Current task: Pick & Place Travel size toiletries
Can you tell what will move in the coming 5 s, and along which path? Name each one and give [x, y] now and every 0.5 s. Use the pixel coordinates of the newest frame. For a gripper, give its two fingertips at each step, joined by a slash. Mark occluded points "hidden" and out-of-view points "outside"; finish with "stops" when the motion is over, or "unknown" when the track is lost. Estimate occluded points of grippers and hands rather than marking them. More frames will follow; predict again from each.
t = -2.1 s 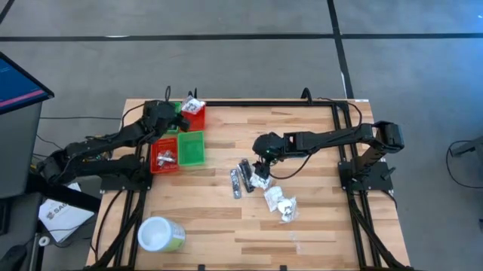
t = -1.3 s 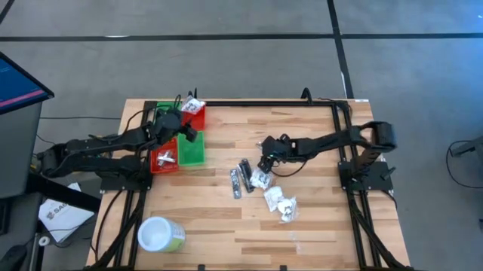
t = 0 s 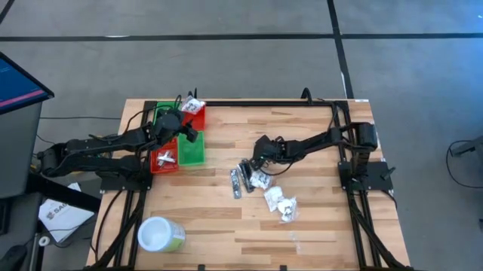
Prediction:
small silver tube: hidden hidden hidden hidden [222, 133] [213, 133] [208, 132] [206, 134] [202, 133] [196, 132] [189, 134]
robot's left gripper: [186, 114]/[193, 119] [186, 114]/[193, 119] [186, 114]/[193, 119] [198, 120]/[203, 126] [205, 127]/[208, 135] [205, 127]/[208, 134] [209, 130]/[210, 138] [210, 134]/[210, 136] [210, 135]/[210, 135] [207, 131]/[207, 132] [190, 130]/[190, 131]
robot's right gripper: [254, 155]/[263, 148] [257, 154]/[258, 153] [250, 152]/[251, 150] [236, 142]/[237, 141] [222, 134]/[223, 132] [213, 132]/[214, 130] [210, 134]/[211, 132] [210, 136]/[210, 134] [210, 137]/[210, 134] [214, 143]/[216, 139] [225, 153]/[226, 149]

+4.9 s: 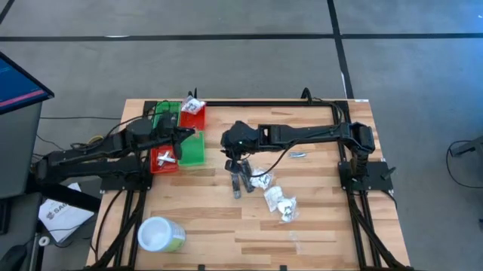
small silver tube: [191, 132] [179, 143] hidden hidden hidden [165, 157] stops
white printed plastic pouch: [260, 178] [260, 178] [260, 178] [260, 178] [262, 178] [262, 178] [263, 178] [266, 178] [267, 177] stops
robot's left gripper: [194, 130]/[194, 130] [180, 138]/[180, 138] [169, 144]/[169, 144] [169, 150]/[169, 150] [168, 149]/[170, 150] [173, 143]/[175, 144] [179, 137]/[181, 139] [183, 138]/[186, 139] stops
robot's right gripper: [221, 151]/[223, 147] [236, 157]/[238, 154] [241, 159]/[242, 156] [242, 160]/[244, 157] [243, 167]/[245, 163] [245, 171]/[247, 166] [243, 175]/[248, 166] [245, 174]/[249, 167] [246, 172]/[251, 164] [248, 174]/[253, 166] [252, 172]/[254, 168]

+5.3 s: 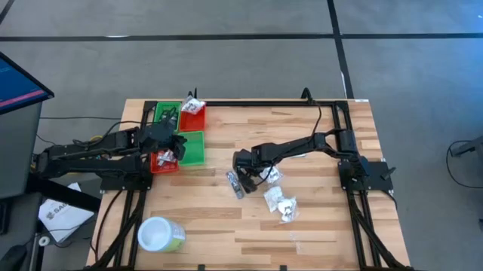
slim dark wrapped packet: hidden hidden [245, 168] [245, 168] [245, 168] [245, 168] [244, 167] [243, 166] [242, 164] [240, 163] [236, 158]
robot's right gripper: [253, 170]/[253, 170] [247, 166]/[247, 166] [236, 156]/[236, 156] [239, 159]/[240, 158] [234, 168]/[237, 160] [232, 167]/[237, 158] [235, 163]/[239, 153] [236, 161]/[240, 152] [241, 153]/[242, 153] [239, 154]/[239, 154] [234, 148]/[234, 148]

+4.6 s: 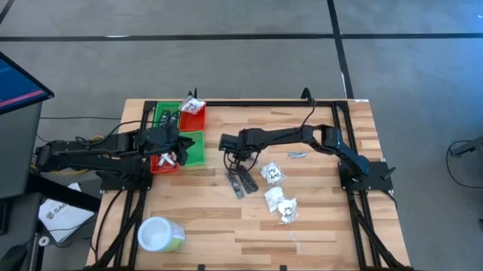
slim dark wrapped packet: [239, 163] [235, 157] [226, 147] hidden [211, 154] [209, 154] [208, 154] [208, 154] [206, 147] [201, 142] [195, 139]
robot's left gripper: [192, 139]/[194, 142] [192, 139]/[194, 142] [195, 139]/[197, 142] [204, 143]/[205, 147] [199, 151]/[198, 155] [201, 151]/[200, 155] [200, 150]/[200, 154] [201, 152]/[201, 152] [204, 148]/[204, 148] [206, 140]/[206, 140] [195, 135]/[195, 135]
robot's right gripper: [238, 153]/[238, 153] [233, 147]/[233, 147] [221, 138]/[221, 138] [208, 140]/[208, 140] [203, 149]/[203, 149] [202, 152]/[202, 152] [201, 153]/[201, 153] [205, 151]/[205, 151] [226, 144]/[226, 144] [235, 159]/[235, 159] [239, 162]/[239, 162]

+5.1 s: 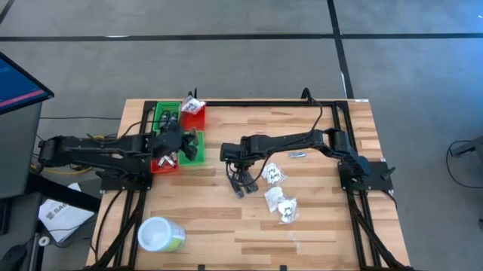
robot's left gripper: [193, 135]/[193, 136] [186, 137]/[187, 138] [185, 137]/[189, 139] [186, 137]/[189, 140] [186, 137]/[189, 140] [186, 137]/[189, 140] [186, 137]/[190, 139] [188, 136]/[191, 139] [192, 137]/[195, 140] [220, 158]/[221, 162] [232, 163]/[233, 167]
robot's right gripper: [239, 162]/[239, 162] [240, 163]/[240, 163] [238, 162]/[238, 162] [247, 171]/[247, 171] [247, 184]/[247, 184] [254, 195]/[254, 195] [254, 192]/[254, 192] [253, 191]/[253, 191] [252, 193]/[255, 188] [251, 194]/[256, 185] [251, 193]/[255, 185]

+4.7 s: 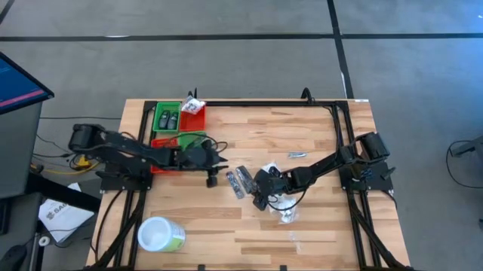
robot's left gripper: [228, 160]/[228, 165] [235, 164]/[236, 168] [242, 164]/[243, 169] [240, 162]/[241, 166] [240, 165]/[240, 165] [240, 166]/[240, 166] [241, 165]/[241, 165] [239, 157]/[239, 157] [241, 163]/[241, 170] stops

